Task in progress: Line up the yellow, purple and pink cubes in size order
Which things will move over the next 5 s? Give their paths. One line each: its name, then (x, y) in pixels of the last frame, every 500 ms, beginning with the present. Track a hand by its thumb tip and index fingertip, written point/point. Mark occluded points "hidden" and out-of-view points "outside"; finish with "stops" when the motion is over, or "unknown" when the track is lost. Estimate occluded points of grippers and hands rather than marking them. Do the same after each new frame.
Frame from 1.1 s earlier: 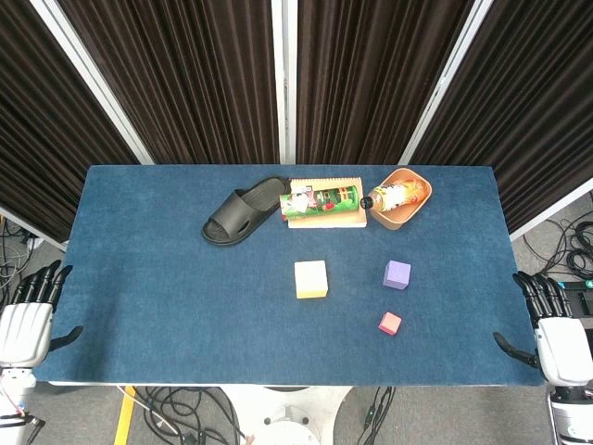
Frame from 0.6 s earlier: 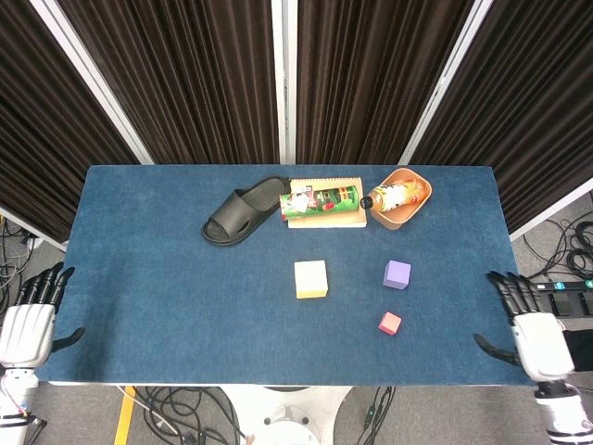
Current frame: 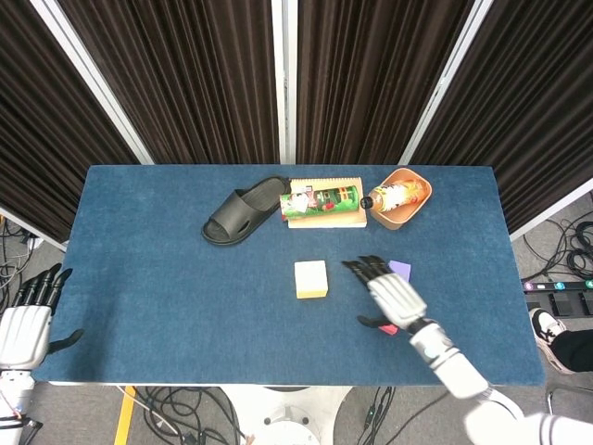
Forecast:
yellow cube: (310, 279) (309, 278) (300, 274) (288, 273) stops
purple cube: (397, 274) (397, 274) (397, 274) (397, 274) (397, 274) (396, 274) (395, 273) (355, 270) (324, 271) (317, 273) (315, 273)
left robot hand: (82, 330)/(71, 269) (75, 332)/(62, 271) (72, 334)/(59, 272) (70, 336)/(56, 275) (76, 335)/(63, 273) (80, 335)/(68, 274) (78, 336)/(68, 275) (78, 336)/(67, 275) (76, 338)/(64, 277) stops
right robot hand: (359, 318)/(343, 262) (313, 298)/(295, 250) (300, 290)/(287, 253) (302, 288)/(289, 243) (360, 284)/(354, 232) (404, 288)/(401, 247) (398, 286)/(395, 255) (359, 282)/(352, 252) (329, 282)/(320, 254) (322, 284)/(313, 255) (328, 286)/(315, 241)

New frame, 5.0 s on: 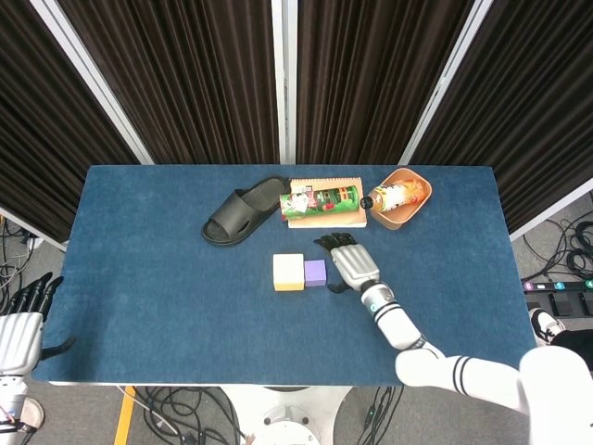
pink cube: hidden (390, 324) (390, 324) (390, 324) (385, 303) (360, 275) (339, 273) (334, 270) (331, 271) stops
left robot hand: (74, 339)/(63, 277) (82, 333)/(71, 272) (84, 331)/(73, 270) (80, 335)/(69, 273) (80, 335)/(69, 273) (76, 336)/(62, 274) stops
right robot hand: (328, 286)/(315, 241) (387, 316)/(370, 285) (420, 334)/(396, 307) (397, 328)/(375, 309) (392, 310)/(379, 290) (365, 285)/(359, 261) (341, 281)/(336, 259) (335, 279)/(331, 257) (333, 279)/(327, 254) (341, 284)/(334, 253) (346, 293)/(338, 263)

